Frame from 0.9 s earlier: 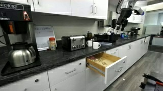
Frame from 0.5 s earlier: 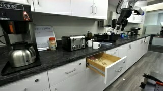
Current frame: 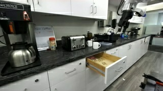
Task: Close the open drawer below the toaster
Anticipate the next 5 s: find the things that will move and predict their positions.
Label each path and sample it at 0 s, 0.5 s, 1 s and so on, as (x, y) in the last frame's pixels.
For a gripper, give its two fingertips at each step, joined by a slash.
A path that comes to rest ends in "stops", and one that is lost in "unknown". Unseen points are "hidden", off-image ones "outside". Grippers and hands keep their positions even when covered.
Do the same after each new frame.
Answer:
wooden drawer with white front: (106, 66) (106, 66) (106, 66) (106, 66) (106, 66) (106, 66) (106, 66) (106, 66) (106, 66) (103, 65) (100, 63)
gripper: (123, 32)/(119, 32) (129, 41)/(125, 41) (131, 50)/(128, 50) (131, 54)/(129, 55) (131, 54)/(129, 56) (129, 58)/(126, 60) (127, 62)/(124, 66) (125, 62)/(121, 65) (122, 61)/(118, 64) (119, 60)/(115, 63) (114, 58)/(110, 61)

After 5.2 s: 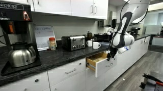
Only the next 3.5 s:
wooden drawer with white front: (98, 62) (94, 61) (92, 60) (90, 59) (89, 58) stops
gripper: (112, 57)/(108, 60) (108, 56)/(104, 59) (105, 55)/(101, 58) (103, 54)/(99, 57) (101, 53)/(97, 56) (102, 55)/(99, 57) (114, 55)/(110, 56) (121, 48)/(117, 49)

